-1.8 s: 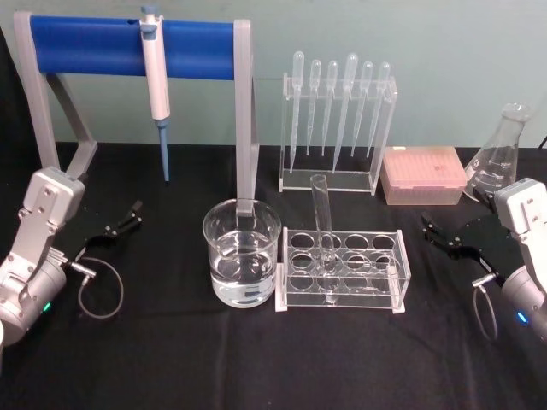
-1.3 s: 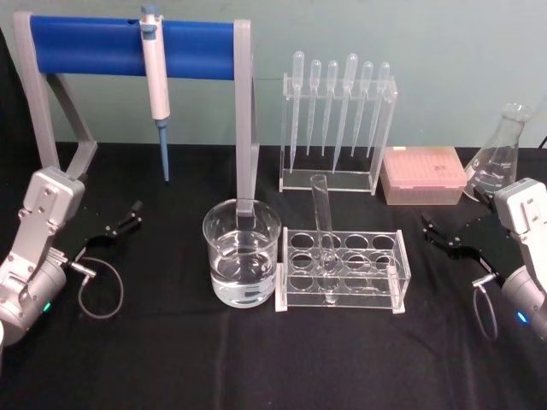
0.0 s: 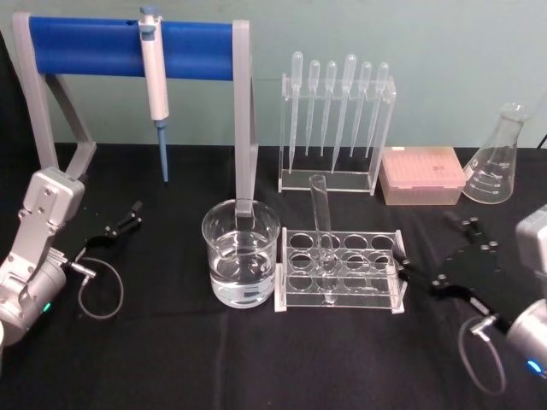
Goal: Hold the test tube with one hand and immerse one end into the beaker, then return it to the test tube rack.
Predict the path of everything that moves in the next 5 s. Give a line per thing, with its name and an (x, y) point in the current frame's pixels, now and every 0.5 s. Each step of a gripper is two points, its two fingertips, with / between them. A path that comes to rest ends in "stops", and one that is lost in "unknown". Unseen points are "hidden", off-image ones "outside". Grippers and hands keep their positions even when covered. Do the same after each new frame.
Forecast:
clear glass test tube: (325, 239) (325, 239) (325, 239) (325, 239) (328, 235) (338, 200) (344, 184) stops
robot's right gripper: (395, 255)/(443, 221) (318, 245)/(359, 211) (298, 229)/(335, 198) (302, 224)/(323, 206) (309, 214)/(318, 206) (320, 174)/(331, 166) (323, 164)/(334, 155) stops

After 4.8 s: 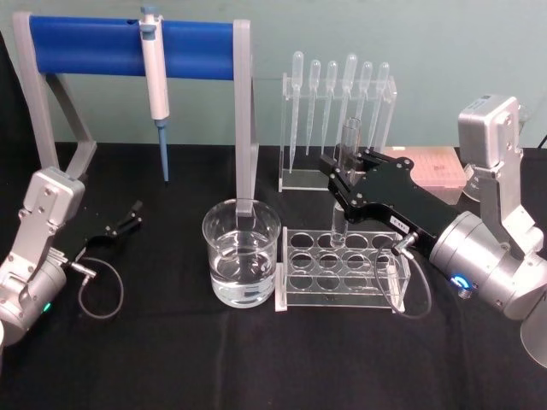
clear glass test tube: (344, 184) (344, 184) (344, 184) (344, 184) (344, 184) (344, 183) (332, 178) (271, 157) (244, 165) (241, 193) (238, 220)
robot's right gripper: (325, 165)/(336, 157) (325, 165)/(336, 157) (325, 165)/(336, 157) (325, 165)/(336, 157) (325, 165)/(336, 157) (325, 165)/(336, 157) (321, 156)/(332, 148) (244, 129)/(256, 120) (210, 149)/(221, 141) (211, 189)/(222, 181) (218, 201)/(229, 193)

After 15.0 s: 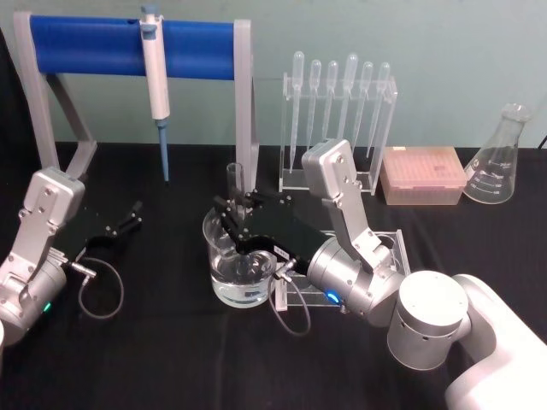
clear glass test tube: (239, 225) (239, 225) (239, 225) (239, 217) (238, 209) (255, 201) (299, 192) (344, 183) (346, 204) (344, 207) (337, 216)
robot's right gripper: (219, 206)/(230, 198) (219, 206)/(230, 198) (219, 206)/(230, 198) (219, 206)/(230, 198) (219, 205)/(229, 197) (219, 159)/(231, 150) (264, 119)/(277, 111) (324, 162)/(337, 154) (329, 185)/(342, 178) (327, 184)/(340, 178) (319, 194)/(331, 188)

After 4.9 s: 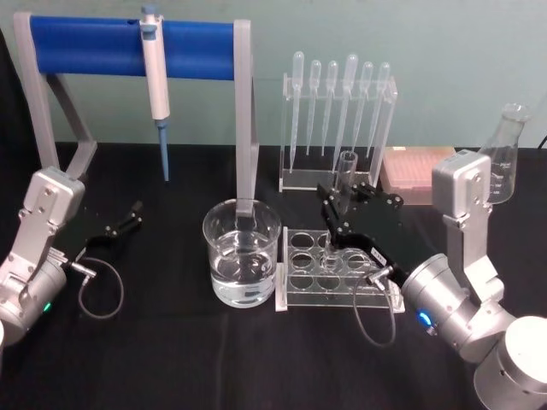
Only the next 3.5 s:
clear glass test tube: (338, 214) (332, 227) (330, 240) stops
robot's right gripper: (321, 191)/(334, 184) (315, 206)/(327, 200) (308, 219)/(325, 208) (296, 246)/(335, 222) (356, 277)/(410, 250) (426, 255)/(484, 234) (425, 245)/(478, 220) (419, 242)/(472, 217)

